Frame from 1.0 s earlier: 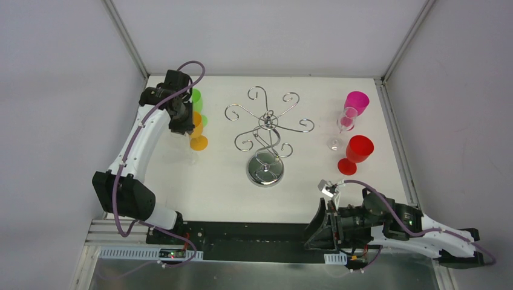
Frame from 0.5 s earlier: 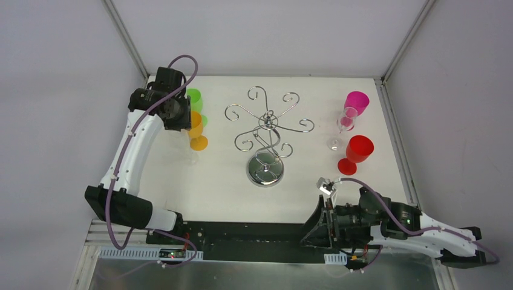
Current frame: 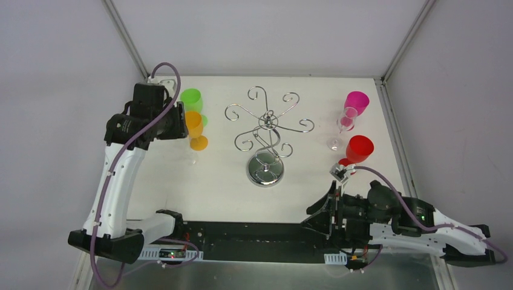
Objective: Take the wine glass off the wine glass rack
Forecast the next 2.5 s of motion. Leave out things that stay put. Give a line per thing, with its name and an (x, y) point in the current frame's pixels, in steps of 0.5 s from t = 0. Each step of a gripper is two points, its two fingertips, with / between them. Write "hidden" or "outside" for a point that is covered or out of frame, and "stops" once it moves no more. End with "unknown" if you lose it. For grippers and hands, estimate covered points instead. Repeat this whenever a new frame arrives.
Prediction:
robot's left gripper: (178, 132)/(187, 131) (184, 143)/(195, 143) (188, 154)/(202, 155) (192, 161)/(206, 163) stops
robot's right gripper: (301, 223)/(307, 211) (304, 198)/(320, 188) (308, 180)/(329, 174) (313, 168)/(338, 164) (329, 148)/(355, 154) (341, 127)/(368, 137)

